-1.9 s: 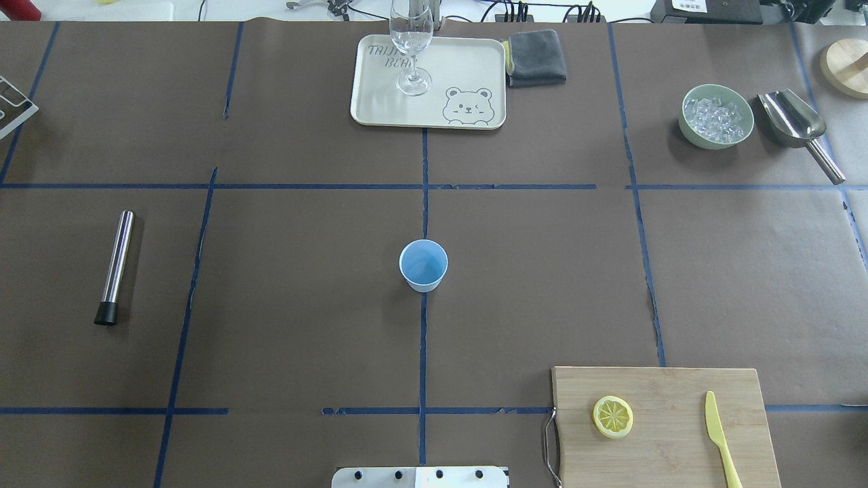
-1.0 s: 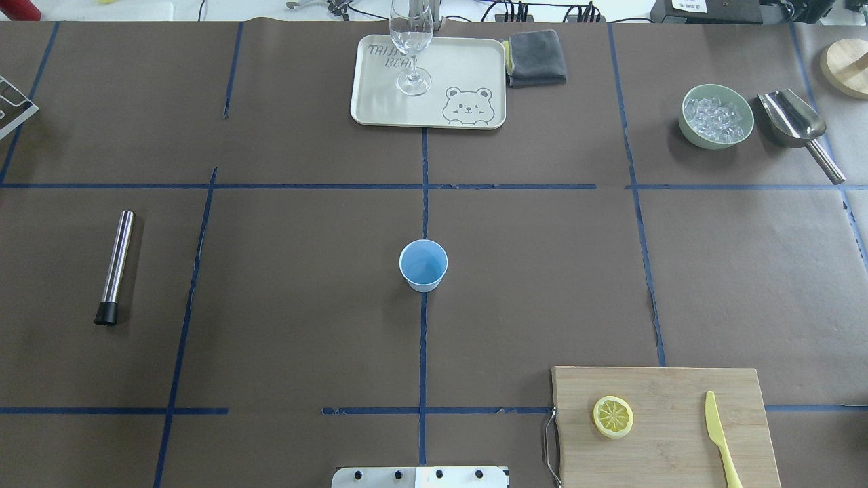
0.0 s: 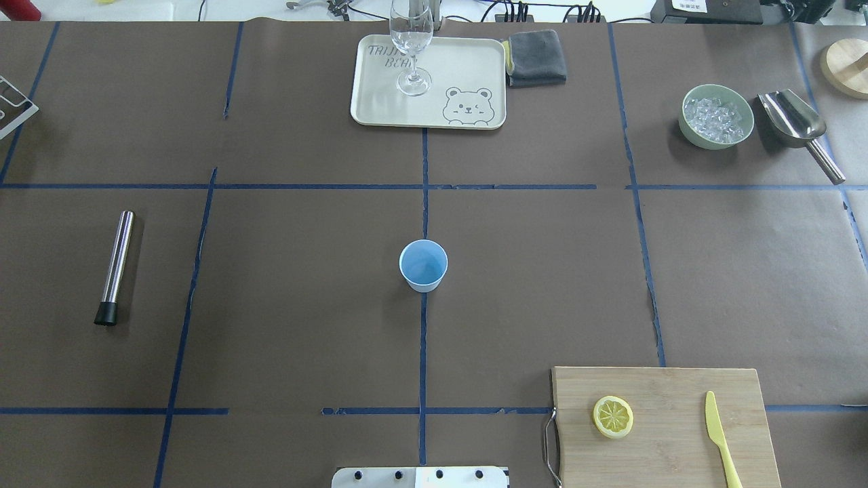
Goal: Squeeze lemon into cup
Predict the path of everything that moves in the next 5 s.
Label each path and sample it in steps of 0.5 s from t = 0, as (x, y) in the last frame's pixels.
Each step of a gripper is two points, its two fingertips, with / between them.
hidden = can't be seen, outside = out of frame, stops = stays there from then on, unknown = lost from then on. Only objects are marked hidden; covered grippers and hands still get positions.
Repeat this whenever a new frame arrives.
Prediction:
robot's right gripper: outside (840, 191)/outside (709, 246)/(763, 236) (608, 344)/(666, 342) (586, 389)/(643, 387) (584, 406)/(640, 405) (582, 416)/(637, 414) (583, 418)/(637, 416) (585, 418)/(636, 415) (587, 418)/(631, 416) (590, 415)/(627, 413)

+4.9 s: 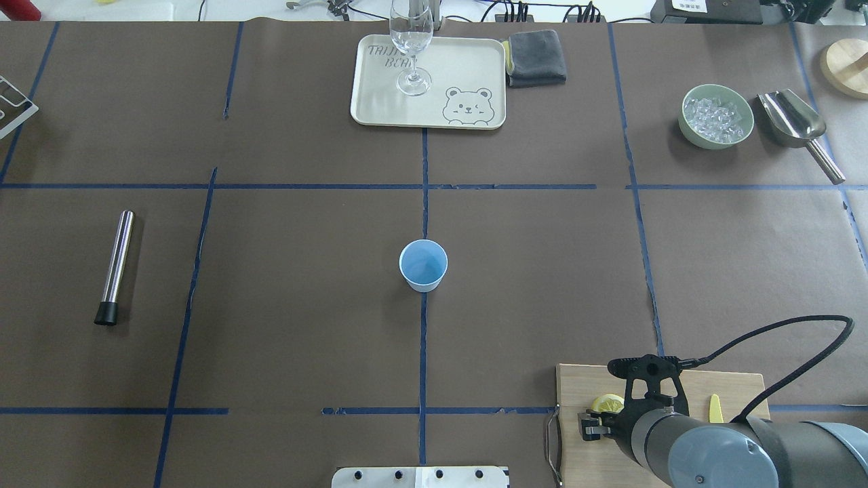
lemon half: (610, 413) (609, 408) (601, 399) (584, 385) (558, 360) (522, 320) (478, 273) (433, 239) (423, 241) (420, 256) (420, 262)
robot's right gripper: (590, 416)/(627, 414) (588, 413)/(626, 411) (584, 401)/(622, 400) (570, 391)/(608, 390) (538, 367)/(577, 369) (502, 316)/(543, 319) (457, 269)/(498, 274) (412, 235)/(450, 240) (403, 235)/(440, 240) (401, 253)/(438, 257) (405, 261)/(441, 264)

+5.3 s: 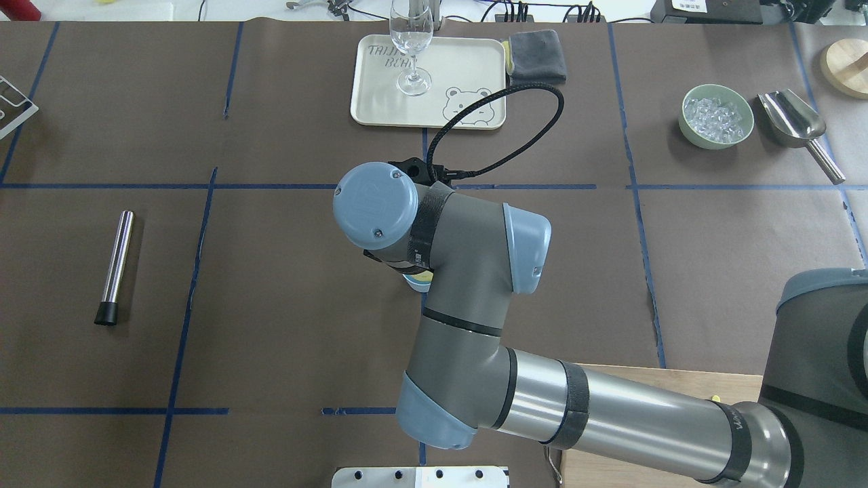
robot's left gripper: outside outside outside outside outside outside outside outside outside outside (33, 167)/(75, 170)
robot's right gripper: (407, 262)/(443, 265) (413, 263)/(437, 265) (398, 260)/(446, 264) (405, 251)/(461, 253) (522, 200)/(579, 189) (717, 168)/(771, 145) outside outside stops

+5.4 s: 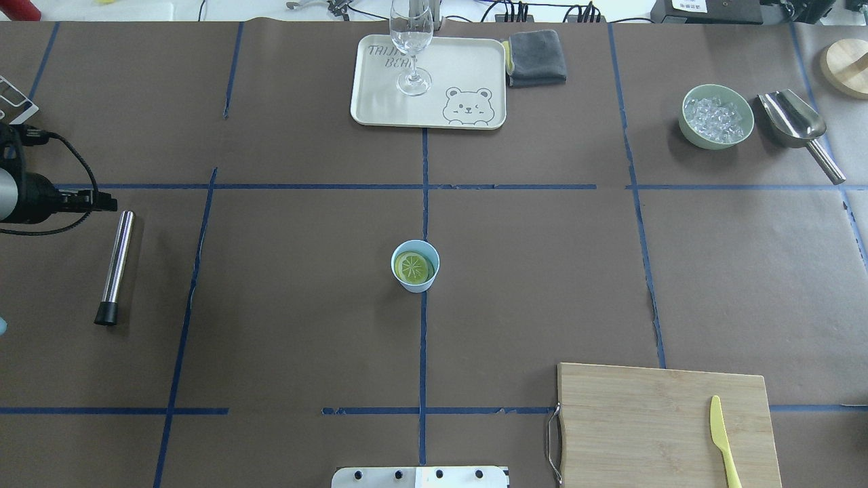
steel muddler with black tip: (117, 268) (117, 268) (116, 268) (118, 266) (131, 251) (213, 189) (299, 127) (361, 115) (396, 162) (414, 194) (420, 216)
robot's left gripper: (83, 204)/(114, 204) (108, 224)/(140, 224) (111, 228)/(141, 229) (122, 226)/(136, 226) (141, 209)/(155, 210) (217, 103)/(231, 109) (306, 44)/(318, 53) (381, 45)/(390, 60) (414, 120)/(423, 138) (428, 154)/(438, 170) (435, 178)/(446, 194)

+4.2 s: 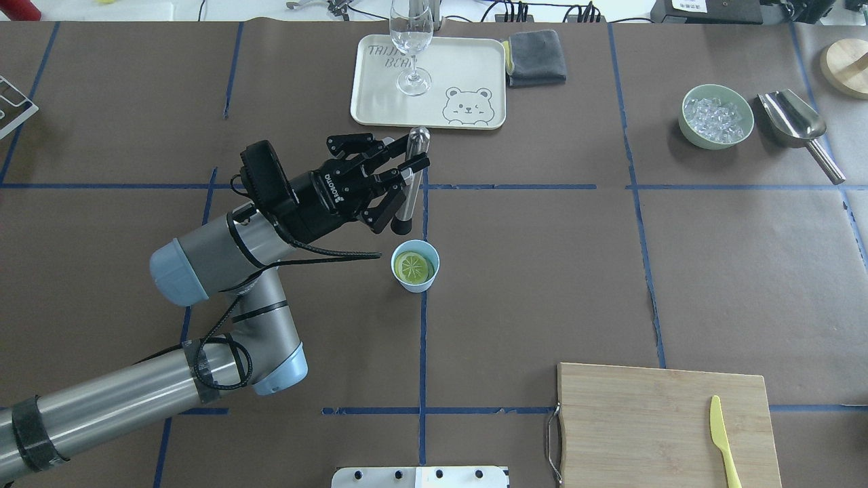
steel muddler with black tip: (411, 182) (417, 204) (421, 225) (422, 237) (421, 179) (357, 159) (288, 141) (219, 123) (144, 178) (131, 217) (135, 242)
robot's left gripper: (420, 139)/(430, 156) (433, 166)/(444, 182) (431, 186)/(442, 200) (433, 200)/(444, 214) (426, 138)/(439, 153) (417, 73)/(432, 87) (377, 76)/(391, 90) (252, 74)/(267, 86) (151, 131)/(169, 135) (132, 172)/(149, 174) (144, 215)/(160, 217)

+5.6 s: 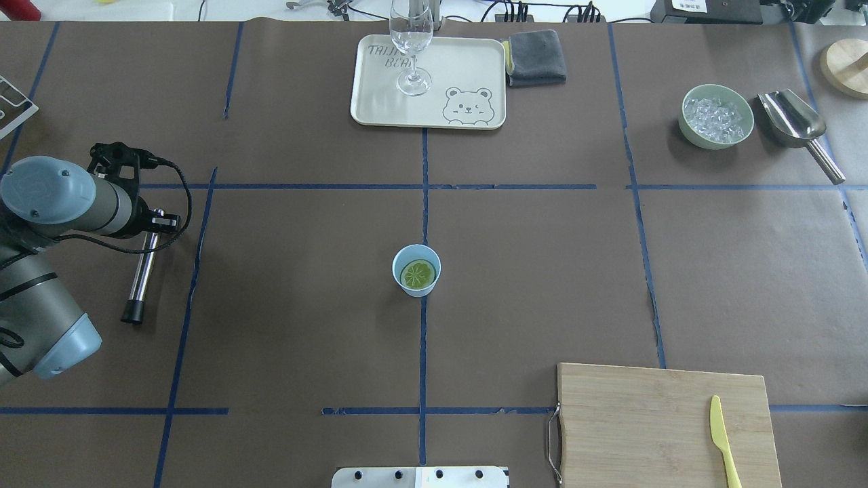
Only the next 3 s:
robot's left gripper: (148, 224)/(169, 227) (127, 210)/(178, 221) outside/(30, 190) outside outside outside outside

